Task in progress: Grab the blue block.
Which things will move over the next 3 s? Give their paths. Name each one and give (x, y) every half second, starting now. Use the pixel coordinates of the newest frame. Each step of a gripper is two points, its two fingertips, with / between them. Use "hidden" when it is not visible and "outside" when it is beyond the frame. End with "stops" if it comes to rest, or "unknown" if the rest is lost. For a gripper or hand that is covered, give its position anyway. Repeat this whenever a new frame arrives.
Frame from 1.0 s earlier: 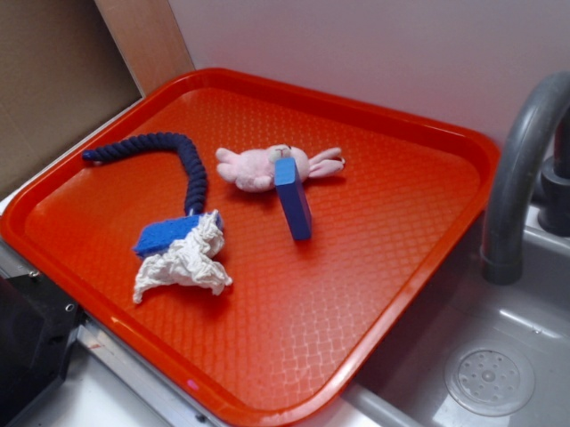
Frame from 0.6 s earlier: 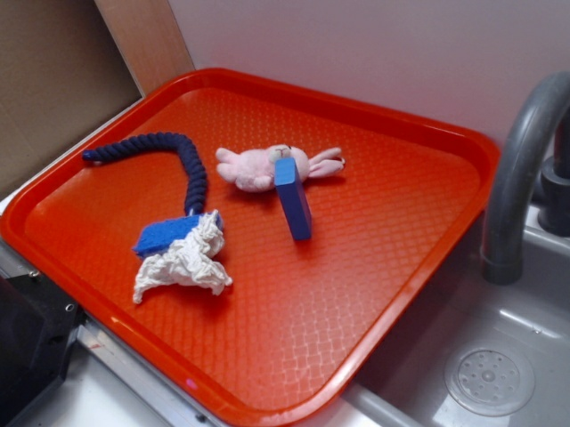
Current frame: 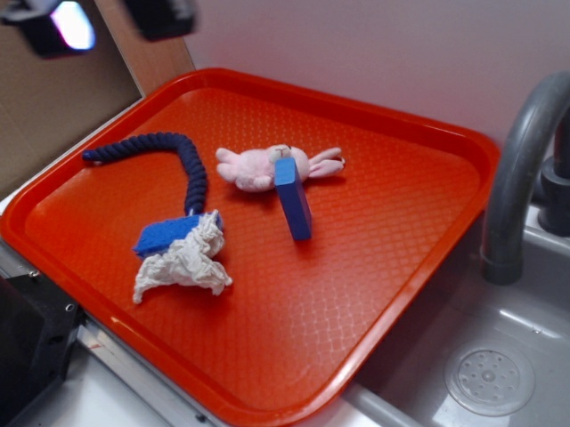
blue rectangular block: (293, 198) (293, 198) (293, 198) (293, 198) (293, 198) (260, 155) (240, 129)
robot's right gripper: (99, 53)/(180, 38) (241, 107)/(324, 95) (257, 155)/(336, 152) (254, 191)/(329, 193) (270, 201)/(333, 205) (263, 191)/(302, 195) (218, 84)/(254, 90)

